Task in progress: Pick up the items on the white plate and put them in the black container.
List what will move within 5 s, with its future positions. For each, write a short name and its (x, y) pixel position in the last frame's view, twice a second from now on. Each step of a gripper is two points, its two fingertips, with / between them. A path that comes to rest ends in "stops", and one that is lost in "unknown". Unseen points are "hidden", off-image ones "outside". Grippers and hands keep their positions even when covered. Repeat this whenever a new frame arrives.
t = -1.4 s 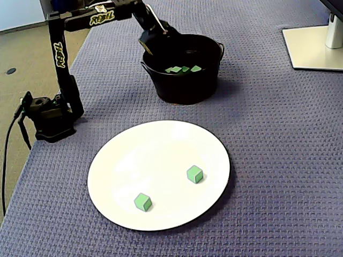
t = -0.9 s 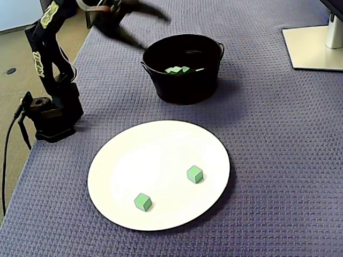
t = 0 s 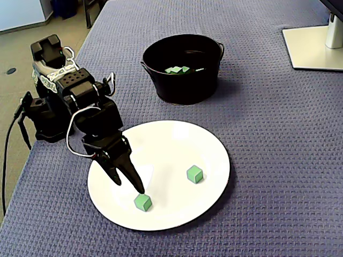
green cube: (143, 202) (143, 202) (141, 202) (138, 189) (160, 84) hidden hidden hidden hidden hidden hidden
green cube: (195, 174) (195, 174) (195, 174) (195, 174) (195, 174) (195, 174) (195, 174) (195, 174) (192, 172) (189, 170) (186, 169)
gripper: (120, 186)/(132, 195) (126, 200)/(137, 209) (134, 202)/(142, 207) (135, 200)/(136, 200) (163, 53)/(165, 51) (182, 63)/(183, 62) (185, 51)/(198, 42) (180, 142)/(196, 141) (178, 173)/(192, 176) (179, 176)/(189, 179) (182, 172)/(184, 172)

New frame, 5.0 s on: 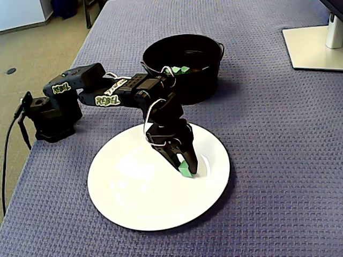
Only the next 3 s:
green cube: (186, 169) (181, 103) (168, 37) (171, 52) (172, 63) (171, 72) (171, 72)
gripper: (182, 172)/(184, 172) (179, 107)/(181, 106) (161, 29)/(162, 28) (171, 62)/(172, 61) (150, 44)/(163, 28) (90, 85)/(95, 74) (92, 98)/(95, 88)

